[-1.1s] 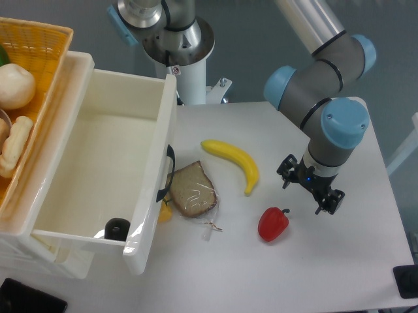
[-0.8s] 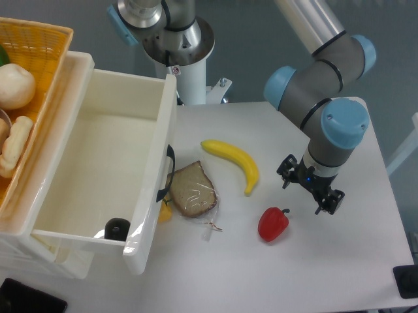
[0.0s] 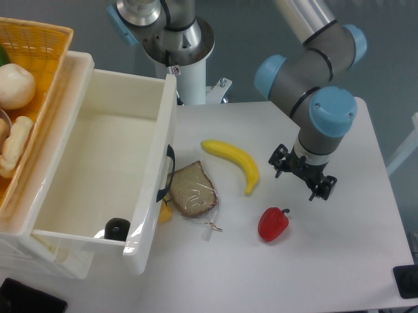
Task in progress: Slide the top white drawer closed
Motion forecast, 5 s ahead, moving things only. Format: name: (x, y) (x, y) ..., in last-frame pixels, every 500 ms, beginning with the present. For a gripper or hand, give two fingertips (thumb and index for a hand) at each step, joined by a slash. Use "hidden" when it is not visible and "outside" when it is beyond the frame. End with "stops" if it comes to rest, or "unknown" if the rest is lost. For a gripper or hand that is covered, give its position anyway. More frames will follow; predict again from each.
white drawer with black handle: (113, 168) (113, 168) (113, 168) (113, 168) (113, 168) (113, 168) (113, 168) (105, 166) (91, 164) (69, 162) (50, 159)
gripper: (310, 196)/(279, 175) (283, 198)/(251, 185) (234, 187)/(228, 184) (213, 184)/(213, 184) (190, 180)/(190, 180) (181, 176)/(181, 176) (178, 171)/(178, 171) (169, 169)/(169, 169) (156, 165)/(156, 165) (133, 163)/(133, 163) (113, 161)/(113, 161)

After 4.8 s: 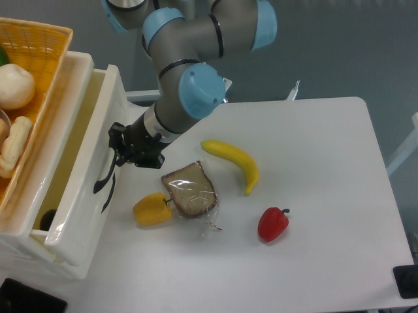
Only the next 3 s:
white drawer with black handle: (54, 160) (44, 158) (39, 157) (39, 157) (39, 157) (39, 157) (48, 159)
human hand: outside outside outside outside outside (89, 216)/(93, 182) (103, 205)/(100, 178)
gripper: (117, 161)/(117, 161) (105, 159)/(105, 159) (102, 159)/(101, 158) (130, 166)/(125, 163) (224, 191)/(187, 175) (293, 194)/(255, 185) (316, 193)/(279, 179)

